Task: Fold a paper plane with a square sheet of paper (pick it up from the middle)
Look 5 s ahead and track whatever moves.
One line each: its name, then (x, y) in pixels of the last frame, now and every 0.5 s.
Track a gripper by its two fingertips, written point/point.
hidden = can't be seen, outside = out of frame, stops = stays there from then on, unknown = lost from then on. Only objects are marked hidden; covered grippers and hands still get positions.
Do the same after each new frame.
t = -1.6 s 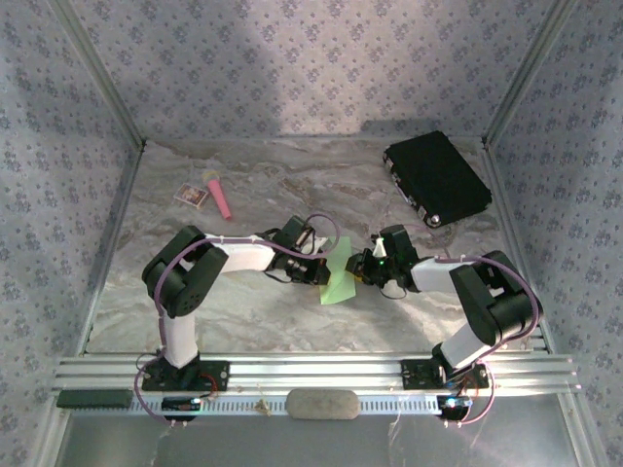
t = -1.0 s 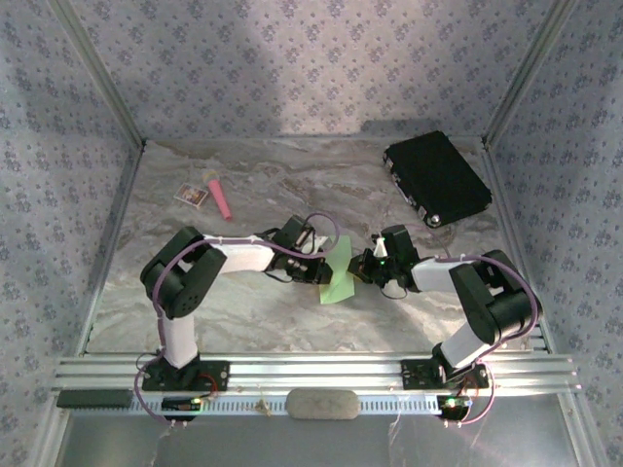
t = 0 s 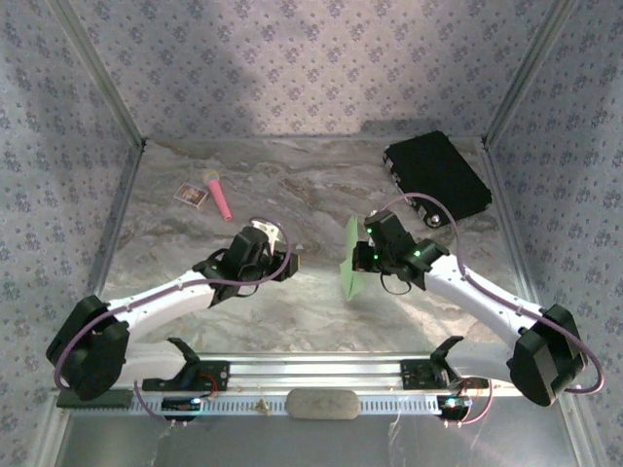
light green paper sheet: (351, 259) (358, 258) (365, 255) (364, 251) (342, 260) (332, 266) stops
robot's left gripper: (283, 257)/(296, 259) (276, 254)/(290, 256) (270, 259)/(285, 260) (245, 254)/(261, 252) (209, 265)/(228, 258) (203, 262)/(222, 255) (257, 263)/(270, 258) (285, 258)/(297, 254) (294, 262)/(307, 257) stops
robot's right gripper: (357, 256)/(357, 257) (367, 254)/(367, 254) (372, 254)/(372, 254) (370, 241)/(371, 241) (348, 250)/(349, 250) (307, 263)/(319, 261) (345, 266)/(349, 267) (349, 262)/(350, 263) (343, 266)/(344, 266) stops

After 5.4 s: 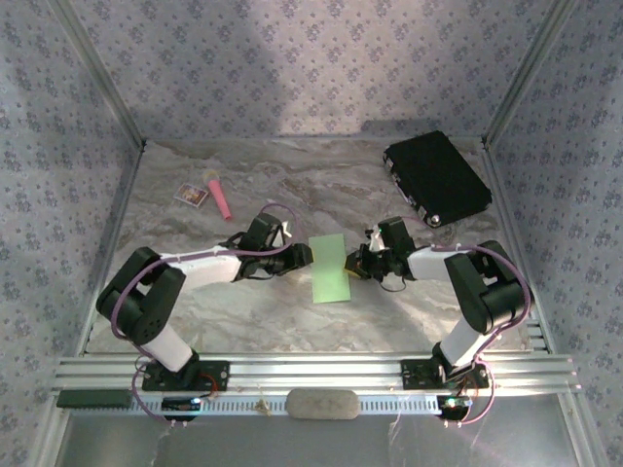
robot's left gripper: (300, 265)/(312, 259) (302, 266)/(314, 261) (305, 270)/(316, 265) (311, 269)/(319, 265) (315, 269)/(318, 267) (314, 265)/(314, 265) (309, 263)/(309, 263) stops
robot's right gripper: (344, 267)/(344, 268) (342, 267)/(342, 267) (343, 270)/(343, 271) (343, 270)/(343, 271) (343, 270)/(343, 271) (342, 266)/(348, 270) (317, 279)/(331, 272) (302, 302)/(316, 283) (308, 296)/(317, 283) (311, 293)/(316, 287) (310, 292)/(315, 286)

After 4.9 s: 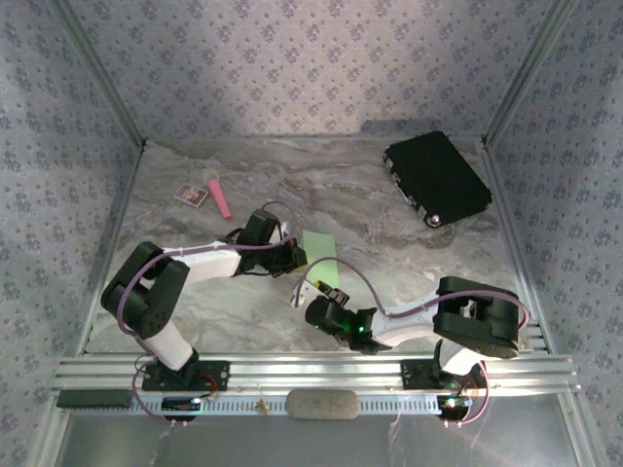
light green paper sheet: (322, 264) (322, 264) (320, 265) (317, 266) (316, 269) (316, 269) (315, 270) (316, 273) (318, 276) stops
robot's left gripper: (308, 263)/(308, 263) (308, 263)/(308, 263) (295, 263)/(308, 256) (291, 256)/(299, 252) (300, 249)/(307, 246) (305, 243)/(311, 240) (308, 240)/(314, 237) (314, 248)/(319, 246) (317, 259)/(320, 257) (321, 257)/(324, 256) (322, 256)/(325, 255)
robot's right gripper: (310, 292)/(315, 286) (313, 288)/(313, 288) (313, 289)/(314, 289) (317, 290)/(317, 290) (316, 290)/(316, 290) (318, 291)/(318, 291) (317, 291)/(317, 291) (316, 295)/(317, 295) (318, 295)/(318, 295) (322, 290)/(323, 290) (324, 288)/(324, 288)

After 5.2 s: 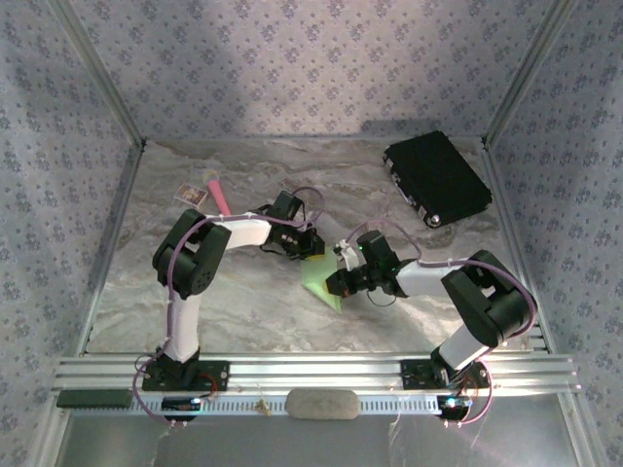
robot's left gripper: (322, 256)/(324, 255) (322, 256)/(324, 255) (322, 256)/(324, 255) (322, 256)/(324, 255) (322, 256)/(324, 255) (322, 256)/(324, 255) (322, 256)/(324, 255) (322, 256)/(324, 255) (322, 256)/(324, 255) (320, 253)/(325, 251) (312, 243)/(315, 242)

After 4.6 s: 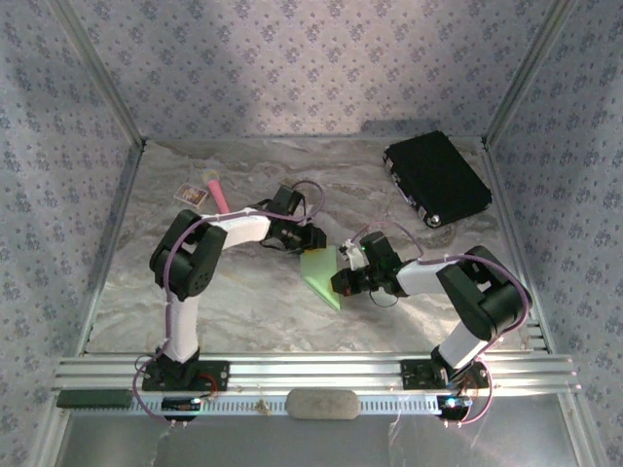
robot's left gripper: (318, 250)/(325, 248) (311, 250)/(313, 250) (321, 273)/(322, 272) (318, 275)/(319, 274) (317, 254)/(318, 253) stops

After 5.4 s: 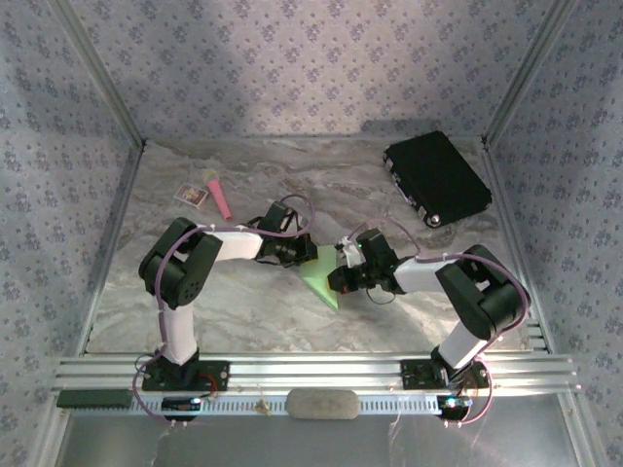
robot's left gripper: (316, 258)/(317, 258) (316, 258)/(317, 258) (316, 258)/(317, 258) (316, 246)/(320, 244) (319, 275)/(319, 275) (320, 279)/(320, 279) (319, 285)/(319, 285) stops
robot's right gripper: (327, 283)/(327, 283) (328, 283)/(328, 283) (328, 284)/(328, 284) (328, 284)/(328, 284) (328, 284)/(328, 284) (328, 284)/(328, 284) (328, 284)/(328, 284) (328, 280)/(333, 279) (323, 289)/(324, 289) (320, 298)/(320, 297) (324, 305)/(325, 305)

